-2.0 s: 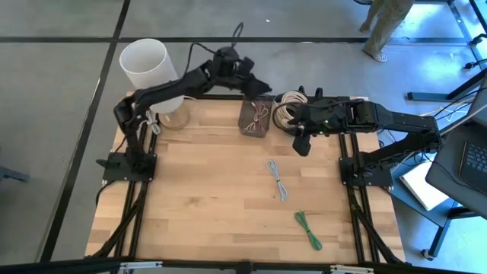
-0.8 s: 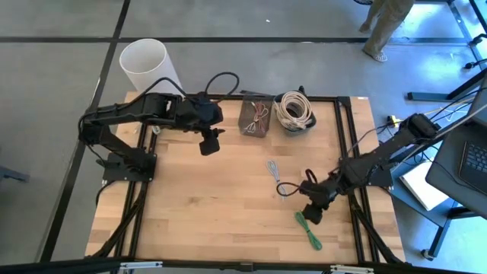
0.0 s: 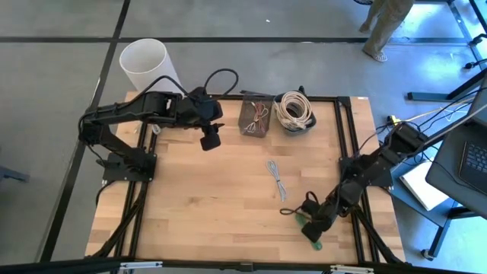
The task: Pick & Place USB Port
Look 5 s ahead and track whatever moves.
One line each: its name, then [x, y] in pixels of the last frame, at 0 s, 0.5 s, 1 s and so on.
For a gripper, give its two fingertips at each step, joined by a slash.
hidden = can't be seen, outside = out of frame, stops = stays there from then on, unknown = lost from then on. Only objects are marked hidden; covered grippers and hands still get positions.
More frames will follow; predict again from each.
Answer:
green USB cable: [308, 231] [308, 231] [308, 231] [297, 198] [285, 164] [269, 142] [272, 125] [261, 119] [252, 117] [246, 116] [244, 114]
robot's left gripper: [220, 115]/[223, 124] [219, 112]/[222, 121] [219, 112]/[222, 122] [219, 112]/[222, 121] [220, 113]/[223, 122] [246, 117]/[246, 126] [256, 116]/[251, 124] [256, 111]/[252, 119] [256, 112]/[252, 120] [252, 120]/[251, 122] [251, 119]/[250, 120]
robot's right gripper: [309, 235]/[312, 230] [311, 240]/[315, 235] [313, 236]/[313, 236] [301, 224]/[301, 224] [290, 174]/[290, 174] [272, 150]/[272, 150] [272, 134]/[272, 134] [260, 129]/[260, 129] [254, 124]/[254, 124] [246, 127]/[246, 127] [247, 130]/[247, 122]

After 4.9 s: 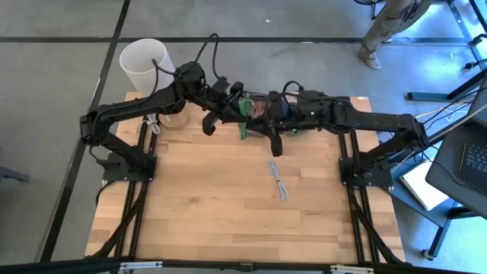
green USB cable: [244, 116] [245, 105] [245, 94] [248, 98] [251, 106] [251, 111] [250, 114] [249, 117] stops
robot's left gripper: [251, 119]/[250, 120] [250, 113]/[250, 114] [249, 93]/[249, 94] [257, 101]/[257, 102] [255, 103]/[255, 103] [253, 111]/[253, 111] [252, 116]/[252, 116] [255, 111]/[258, 112] [255, 110]/[260, 112] [257, 105]/[262, 107] [256, 84]/[259, 89]
robot's right gripper: [246, 127]/[246, 124] [285, 137]/[291, 124] [300, 134]/[307, 124] [297, 133]/[304, 124] [297, 133]/[303, 124] [297, 134]/[303, 125] stops

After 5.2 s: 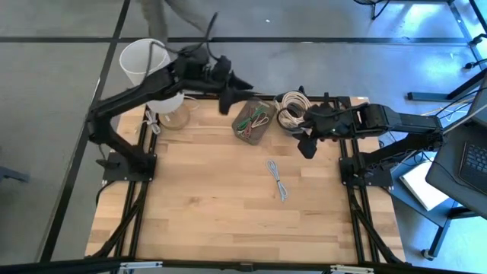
pale blue USB cable: [278, 180] [278, 180] [278, 180] [278, 180] [278, 180] [278, 180] [278, 180] [278, 180] [280, 173] [282, 136] [281, 116]
robot's left gripper: [252, 88]/[253, 95] [236, 122]/[235, 132] [226, 117]/[228, 126] [225, 110]/[227, 119] stops
robot's right gripper: [293, 136]/[299, 126] [293, 161]/[298, 152] [278, 171]/[284, 167] [278, 182]/[284, 178] [273, 188]/[277, 184] [273, 185]/[278, 179] [277, 180]/[282, 174] [277, 183]/[281, 179] [280, 180]/[280, 180] [290, 152]/[290, 152] [284, 119]/[284, 119]

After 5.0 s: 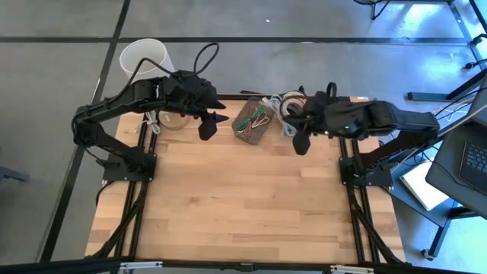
pale blue USB cable: [281, 116] [275, 115] [266, 115] [257, 112] [253, 108] [253, 106] [252, 104] [250, 101] [255, 109] [256, 115] [257, 121]
robot's left gripper: [225, 109]/[227, 118] [250, 117]/[245, 129] [256, 105]/[252, 117] [256, 101]/[253, 113] [254, 105]/[254, 106] [254, 105]/[254, 105] [252, 102]/[252, 103] [255, 100]/[255, 100] [259, 110]/[259, 110] [257, 113]/[257, 113] [257, 117]/[259, 119]
robot's right gripper: [284, 119]/[284, 119] [277, 116]/[277, 116] [271, 119]/[271, 119] [257, 114]/[257, 114] [256, 112]/[256, 112] [256, 119]/[257, 110] [297, 127]/[306, 114] [300, 130]/[310, 118] stops

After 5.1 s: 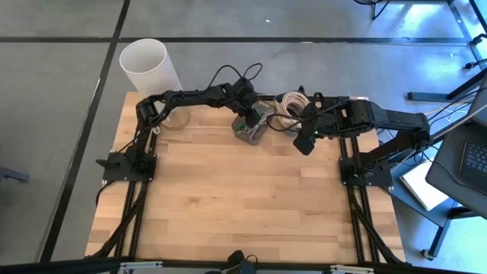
pale blue USB cable: [257, 122] [257, 122] [257, 123] [257, 123] [257, 123] [257, 123] [257, 123] [258, 123] [260, 119] [262, 114] [263, 113]
translucent gray container: [253, 121] [253, 121] [253, 121] [253, 121] [253, 121] [253, 121] [254, 121] [255, 121] [257, 118] [259, 114] [259, 113]
robot's left gripper: [257, 116]/[259, 119] [266, 102]/[268, 107] [267, 81]/[267, 89] [213, 115]/[213, 115] [191, 130]/[191, 130] [194, 133]/[194, 133] [212, 152]/[212, 152] [238, 147]/[238, 147] [258, 135]/[258, 135] [264, 136]/[264, 136] [230, 117]/[230, 117]
robot's right gripper: [299, 132]/[308, 121] [299, 133]/[308, 121] [297, 132]/[306, 121] [297, 126]/[298, 125] [325, 135]/[325, 135] [312, 145]/[313, 143] [317, 129]/[317, 129] [315, 130]/[315, 130] [314, 131]/[314, 131] [315, 134]/[315, 134] [335, 141]/[335, 140]

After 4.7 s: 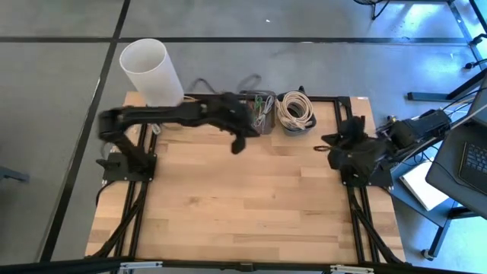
robot's left gripper: [259, 136]/[259, 136] [215, 115]/[215, 115] [210, 126]/[210, 126] [210, 125]/[210, 125] [208, 125]/[208, 125] [207, 125]/[207, 125] [200, 133]/[200, 133] [195, 141]/[195, 141] [197, 148]/[197, 148] stops
robot's right gripper: [321, 138]/[321, 138] [334, 146]/[334, 146] [322, 129]/[322, 129] [318, 120]/[318, 120] [308, 123]/[308, 123] [319, 99]/[319, 99] [313, 114]/[313, 114] [294, 139]/[294, 139] [291, 150]/[291, 150] [293, 151]/[293, 151] [296, 155]/[296, 154]

